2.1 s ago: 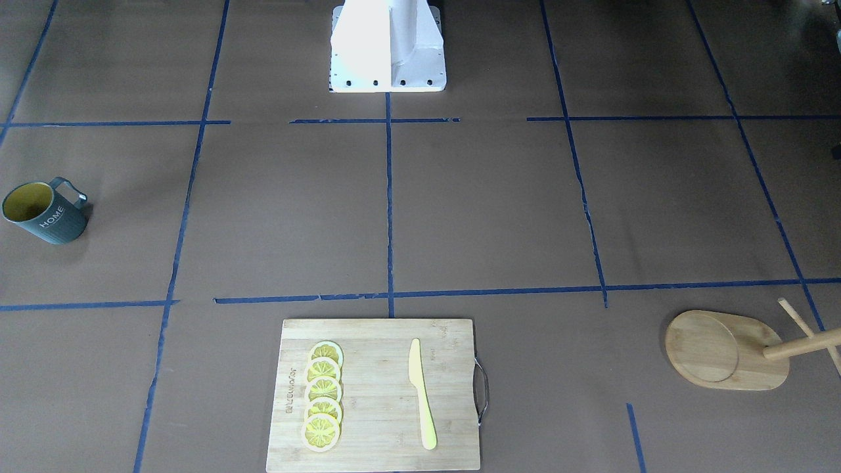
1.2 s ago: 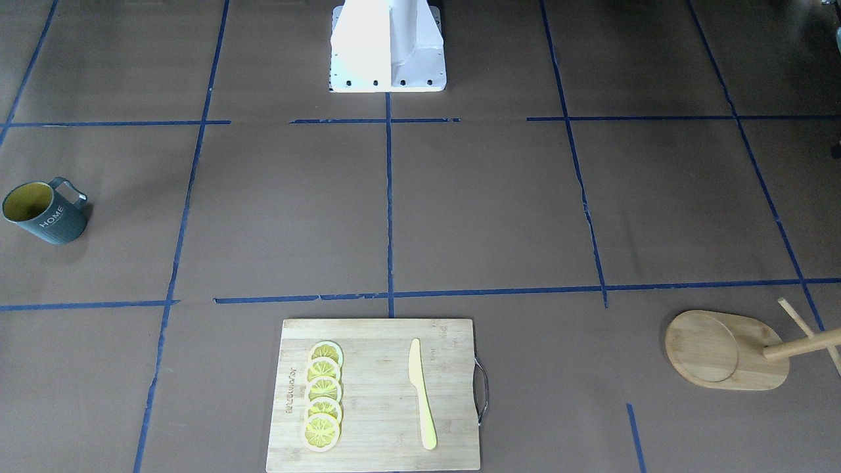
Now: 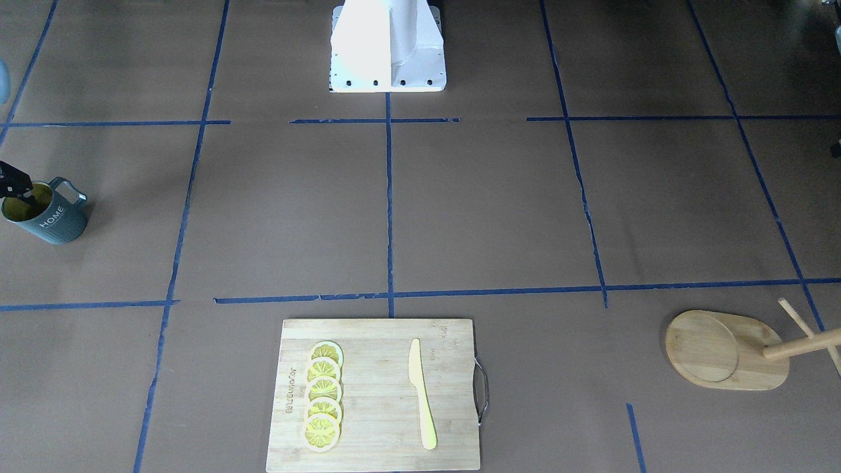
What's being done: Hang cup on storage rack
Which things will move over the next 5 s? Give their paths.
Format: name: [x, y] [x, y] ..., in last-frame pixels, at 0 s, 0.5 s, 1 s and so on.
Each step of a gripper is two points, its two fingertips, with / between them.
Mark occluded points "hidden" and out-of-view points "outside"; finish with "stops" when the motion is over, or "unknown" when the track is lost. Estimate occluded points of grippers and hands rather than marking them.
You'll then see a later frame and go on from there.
blue HOME mug: [46, 212] [45, 209] [61, 210] [109, 216] [156, 222] [242, 215] [325, 201] [365, 197] [380, 197] [393, 197] [393, 197]
robot's right gripper: [35, 202]/outside [32, 209]/[10, 219] [28, 216]/[25, 217] [48, 219]/[45, 220] [125, 228]/[122, 229] [221, 220]/[218, 220] [307, 192]/[305, 192] [365, 189]/[363, 188] [377, 186]/[375, 185] [385, 195]/[367, 189] [321, 221]/[269, 210]

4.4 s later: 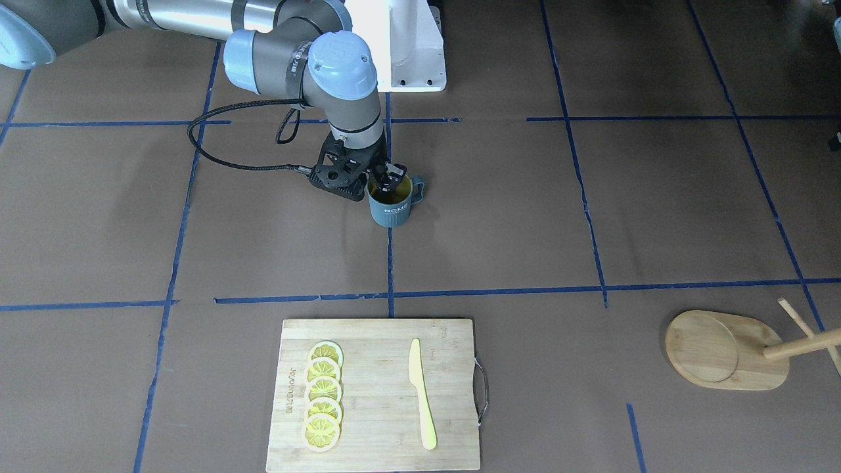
robot's left gripper: outside/[830, 148] outside/[831, 147] outside/[833, 152] outside/[836, 162] outside/[827, 167] [795, 180]/[750, 159] [618, 186]/[573, 159] [500, 196]/[464, 164] [468, 222]/[440, 186] [440, 206]/[416, 172] [419, 204]/[398, 170]
robot's right gripper: [385, 193]/[370, 187] [337, 216]/[289, 205] [140, 253]/[81, 252] outside outside outside stops

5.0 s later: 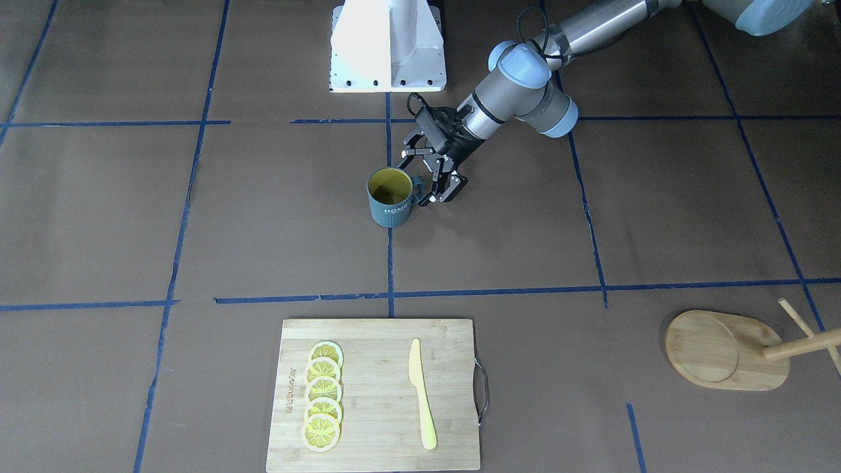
blue HOME mug: [393, 197] [393, 199] [393, 201] [393, 202] [437, 226] [496, 247] [564, 265] [633, 283] [693, 300] [746, 315] [798, 331]
robot's left gripper: [419, 204]/[398, 170] [411, 205]/[393, 177] [401, 197]/[397, 189] [407, 201]/[401, 193] [438, 213]/[430, 206] [495, 229]/[488, 226] [530, 229]/[527, 230] [597, 246]/[600, 248] [679, 268]/[689, 270] [741, 284]/[756, 286] [798, 295]/[816, 297]

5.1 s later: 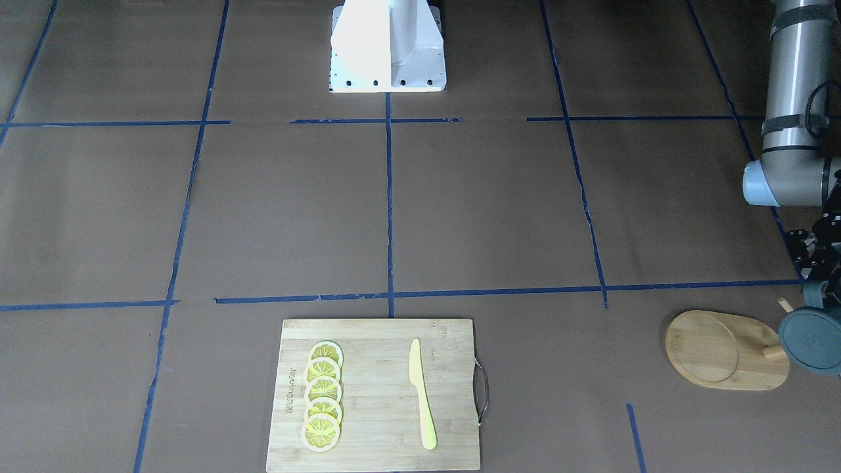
blue HOME mug: [812, 335] [817, 331] [822, 327] [825, 329] [825, 351] stops
robot's left gripper: [809, 298]/[827, 299] [824, 300]/outside [823, 293]/[840, 294] [824, 290]/outside [800, 288]/outside [786, 268]/outside [772, 231]/[828, 222] [797, 209]/[818, 189] [831, 223]/[817, 190] outside outside

